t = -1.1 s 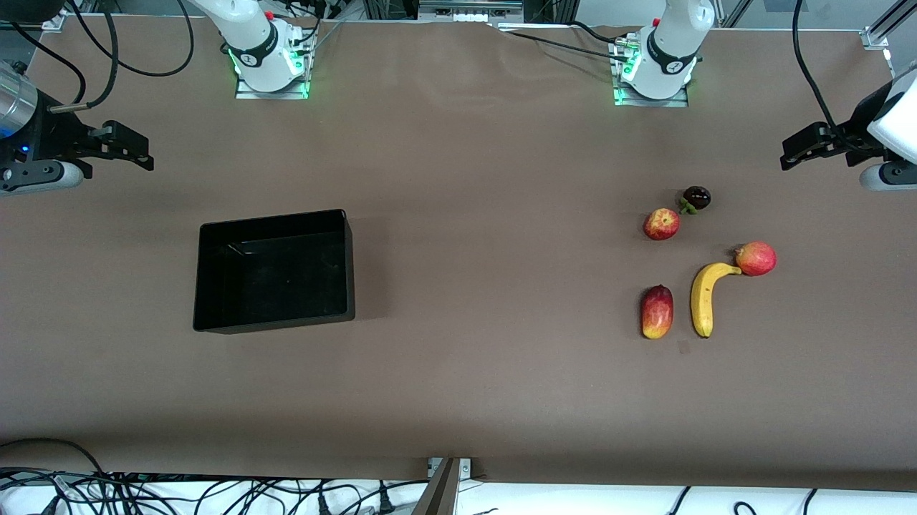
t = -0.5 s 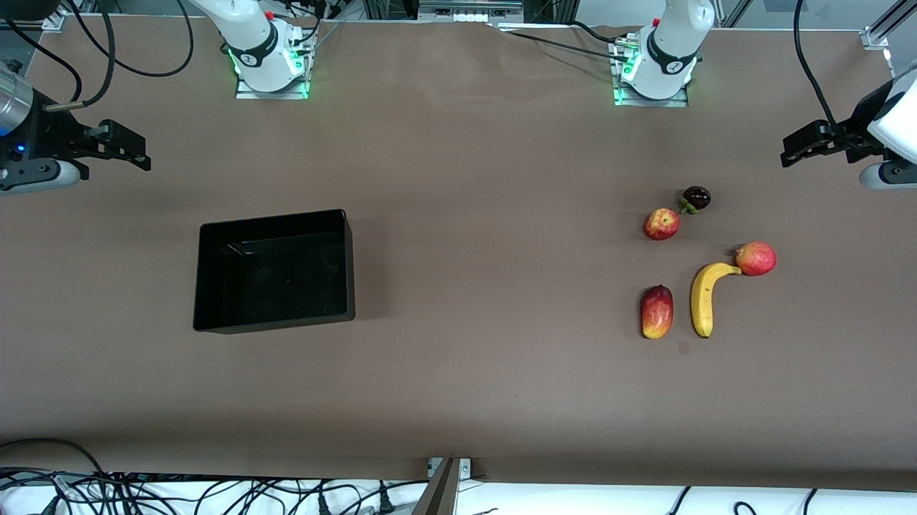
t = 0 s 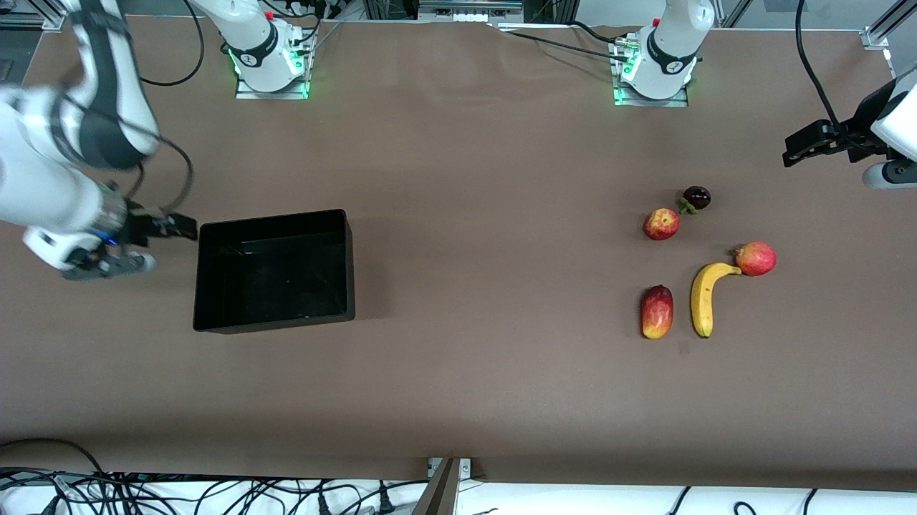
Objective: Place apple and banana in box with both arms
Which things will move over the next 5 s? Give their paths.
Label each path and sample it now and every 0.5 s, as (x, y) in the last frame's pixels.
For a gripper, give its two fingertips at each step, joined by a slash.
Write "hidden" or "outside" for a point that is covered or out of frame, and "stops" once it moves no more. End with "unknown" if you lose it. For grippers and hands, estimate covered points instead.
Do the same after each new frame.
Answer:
black box: (274, 270) (274, 270) (273, 276) (316, 285) (402, 287) (499, 280) (517, 277) (535, 274) stops
red-yellow apple: (662, 223) (662, 223) (662, 223) (662, 223) (662, 223) hidden hidden (616, 230) (600, 239) (578, 252) (567, 257)
robot's left gripper: (787, 161)/(846, 158) (782, 159)/(841, 156) (716, 192)/(766, 192) (650, 226)/(689, 234) (639, 215)/(669, 222) (668, 216)/(696, 222) (684, 231)/(716, 239) (618, 229)/(648, 235) (562, 250)/(588, 254) (545, 252)/(581, 254) (649, 256)/(695, 258)
robot's right gripper: (149, 242)/(194, 236) (182, 266)/(218, 263) (204, 265)/(209, 265) (223, 276)/(225, 275) (336, 268)/(338, 268) (432, 255)/(434, 255) (465, 251)/(467, 251) (458, 262)/(478, 262) (299, 250)/(348, 253) (174, 203)/(225, 203) (138, 167)/(190, 166)

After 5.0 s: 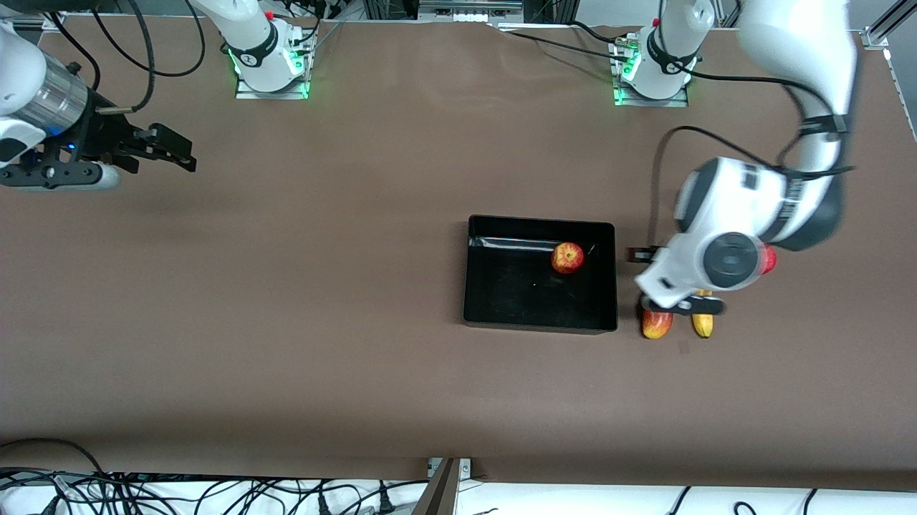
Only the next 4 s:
yellow banana: (708, 295) (708, 295) (707, 294) (703, 292) (610, 281) (538, 271) (522, 267) stops
robot's left gripper: (640, 255)/(685, 255) (702, 285)/(741, 301) (692, 281)/(713, 290) (698, 276)/(712, 283) (585, 259)/(601, 262) (503, 255)/(518, 258) (528, 263)/(570, 264) (675, 238)/(728, 238) (774, 186)/(833, 190)
robot's right gripper: (139, 168)/(192, 167) (147, 168)/(203, 164) (125, 171)/(182, 166) (107, 172)/(164, 169) (105, 173)/(161, 170) (106, 175)/(163, 171) (111, 179)/(168, 174) (117, 181)/(174, 175) (174, 187)/(227, 176)

